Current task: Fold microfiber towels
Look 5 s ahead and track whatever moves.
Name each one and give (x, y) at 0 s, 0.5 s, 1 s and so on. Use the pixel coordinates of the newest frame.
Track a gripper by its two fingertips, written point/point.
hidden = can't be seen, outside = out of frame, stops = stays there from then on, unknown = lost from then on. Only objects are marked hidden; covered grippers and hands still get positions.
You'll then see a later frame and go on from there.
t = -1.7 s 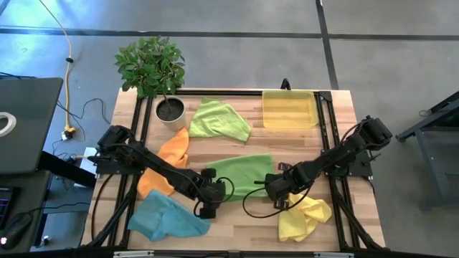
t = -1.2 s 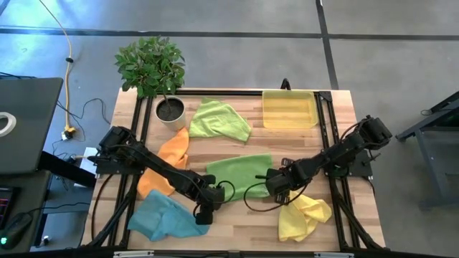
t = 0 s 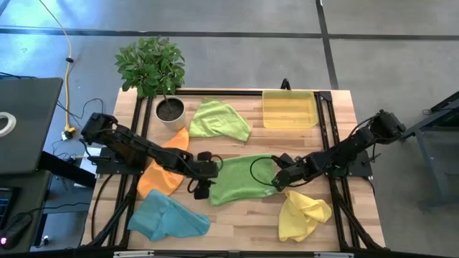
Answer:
green microfiber towel: (242, 178) (242, 178) (242, 178) (242, 178) (242, 178) (252, 175) (263, 171) (260, 173) (255, 175) stops
robot's left gripper: (216, 177)/(215, 183) (216, 175)/(215, 181) (216, 175)/(215, 181) (215, 175)/(214, 181) (215, 175)/(214, 181) (214, 174)/(213, 180) (213, 174)/(212, 180) (210, 173)/(210, 179) (207, 170)/(206, 177) stops
robot's right gripper: (275, 178)/(280, 173) (271, 176)/(276, 173) (274, 176)/(280, 173) (267, 176)/(273, 173) (269, 174)/(271, 173) (274, 171)/(275, 171) (292, 157)/(292, 157) (274, 159)/(274, 159) (249, 172)/(249, 172) (241, 179)/(241, 178) (252, 174)/(255, 168)

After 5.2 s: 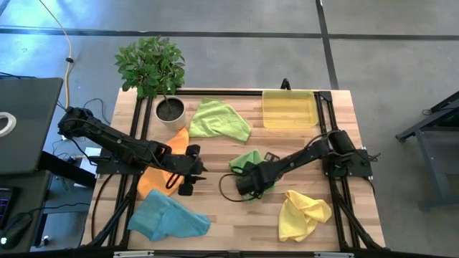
green microfiber towel: (252, 175) (252, 175) (252, 175) (259, 164) (271, 146) (282, 128) (284, 118) (283, 111) (283, 107) stops
robot's left gripper: (207, 172)/(206, 179) (208, 172)/(207, 179) (208, 170)/(208, 177) (209, 165)/(209, 172) (209, 164)/(209, 170) (210, 160)/(210, 167) (210, 154)/(211, 160) (210, 149)/(211, 156) (210, 143)/(211, 149) (210, 145)/(211, 151) (211, 154)/(211, 160)
robot's right gripper: (263, 176)/(266, 170) (262, 165)/(267, 161) (259, 171)/(264, 166) (261, 166)/(261, 166) (269, 157)/(269, 157) (290, 122)/(290, 122) (288, 105)/(288, 105) (284, 99)/(284, 99) (286, 96)/(286, 90) (283, 124)/(285, 119) (290, 182)/(294, 178)

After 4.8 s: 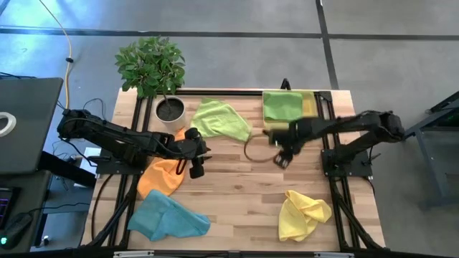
yellow microfiber towel: (301, 216) (301, 216) (301, 216) (301, 216) (301, 216) (296, 211) (274, 190) (252, 169) (238, 155) stops
robot's left gripper: (210, 151)/(211, 157) (211, 157)/(211, 163) (210, 160)/(210, 167) (210, 161)/(210, 167) (210, 161)/(210, 167) (212, 161)/(212, 167) (216, 161)/(215, 167) (220, 163)/(219, 169) (218, 160)/(219, 167) (214, 162)/(215, 168) (211, 163)/(211, 169)
robot's right gripper: (284, 161)/(288, 157) (291, 205)/(296, 202) (292, 212)/(297, 208) (294, 208)/(299, 204) (289, 208)/(293, 206) (284, 197)/(284, 197) (260, 175)/(260, 175) (245, 143)/(245, 143) (240, 137)/(240, 137) (229, 146)/(229, 146) (232, 145)/(235, 138)

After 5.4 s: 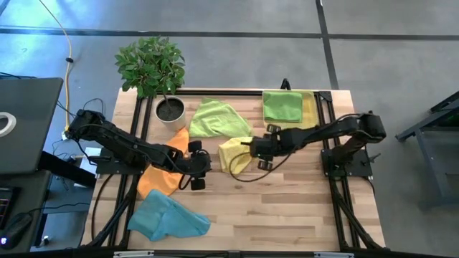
yellow microfiber towel: (236, 154) (237, 154) (237, 154) (237, 154) (240, 159) (239, 168) (237, 173) (236, 173) (236, 173) (236, 174) (236, 177)
robot's left gripper: (211, 163)/(211, 169) (211, 163)/(211, 169) (211, 162)/(212, 168) (211, 162)/(212, 169) (221, 162)/(221, 168) (233, 163)/(233, 170) (240, 163)/(239, 171) (237, 160)/(237, 167) (228, 156)/(229, 163) (225, 159)/(226, 165) (237, 165)/(236, 172)
robot's right gripper: (261, 151)/(263, 144) (259, 155)/(260, 148) (257, 154)/(258, 148) (258, 154)/(258, 154) (255, 159)/(255, 159) (249, 165)/(249, 165) (248, 169)/(248, 169) (244, 168)/(244, 168) (245, 171)/(245, 171) (244, 169)/(244, 169) (247, 173)/(247, 173)

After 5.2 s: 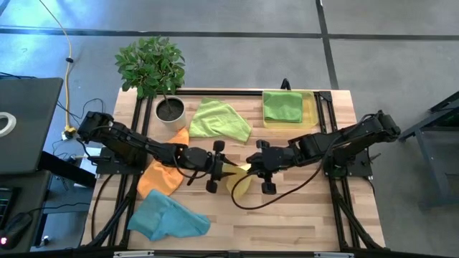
yellow microfiber towel: (237, 178) (235, 178) (235, 177) (235, 176) (237, 174) (234, 153) (230, 127) (229, 150) (227, 146) (226, 156) (227, 153)
robot's left gripper: (237, 167)/(235, 174) (220, 182)/(218, 188) (220, 182)/(219, 187) (223, 182)/(222, 188) (220, 179)/(220, 179) (214, 137)/(214, 137) (208, 108)/(208, 108) (212, 156)/(212, 156) (214, 140)/(214, 140) (212, 155)/(212, 155) (210, 140)/(210, 140)
robot's right gripper: (248, 173)/(248, 173) (247, 170)/(247, 170) (247, 166)/(247, 166) (247, 165)/(247, 165) (251, 165)/(251, 165) (255, 143)/(255, 143) (254, 122)/(254, 122) (251, 162)/(251, 162) (243, 151)/(243, 151) (246, 155)/(246, 155) (252, 142)/(252, 142)

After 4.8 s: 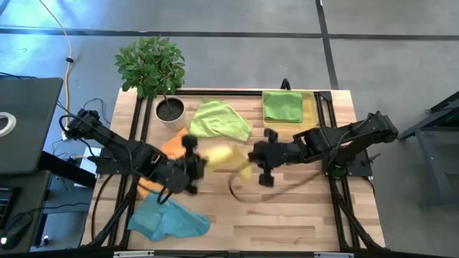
yellow microfiber towel: (227, 160) (229, 143) (228, 153) (229, 171) (229, 180) (230, 177) (230, 173) (230, 171) (230, 170) stops
robot's left gripper: (213, 158)/(213, 158) (210, 126)/(210, 126) (213, 146)/(213, 147) (213, 201)/(213, 202) (208, 197)/(208, 197) (207, 177)/(207, 177) (205, 170)/(205, 170) (205, 163)/(205, 163) (202, 154)/(202, 158) (199, 168)/(198, 173) (204, 171)/(203, 176)
robot's right gripper: (249, 158)/(249, 158) (255, 123)/(255, 123) (258, 136)/(258, 136) (264, 194)/(264, 194) (257, 183)/(257, 183) (254, 169)/(254, 169) (252, 164)/(252, 164) (252, 158)/(252, 157) (254, 160)/(255, 153) (253, 171)/(255, 163) (258, 172)/(261, 165)

